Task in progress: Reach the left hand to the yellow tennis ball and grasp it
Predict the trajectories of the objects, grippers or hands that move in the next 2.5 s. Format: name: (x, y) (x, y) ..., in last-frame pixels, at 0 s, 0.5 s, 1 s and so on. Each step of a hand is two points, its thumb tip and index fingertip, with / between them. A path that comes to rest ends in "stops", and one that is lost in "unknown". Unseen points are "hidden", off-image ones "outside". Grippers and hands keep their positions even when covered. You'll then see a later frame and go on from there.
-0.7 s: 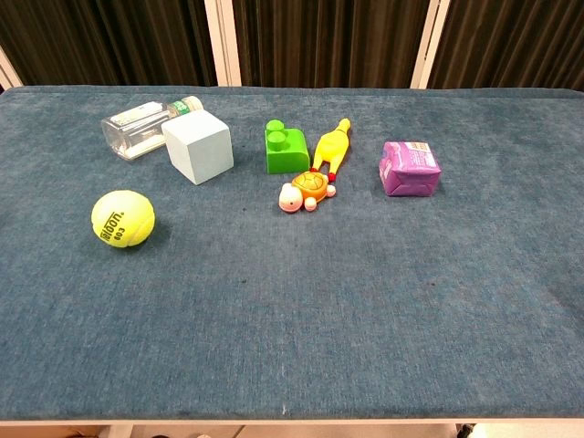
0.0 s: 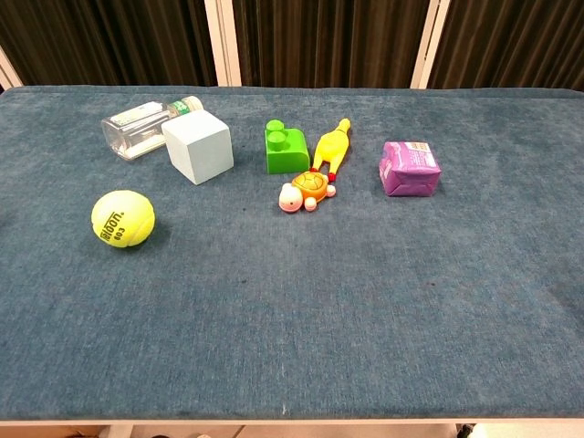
yellow tennis ball: (123, 218) (123, 218) (123, 218) (123, 218) (118, 202) (111, 181)
white and black robot hand: outside (0, 196)/(16, 99) (74, 235)/(117, 143) (112, 248)/(155, 167) (114, 231)/(151, 167) (107, 210)/(138, 162)

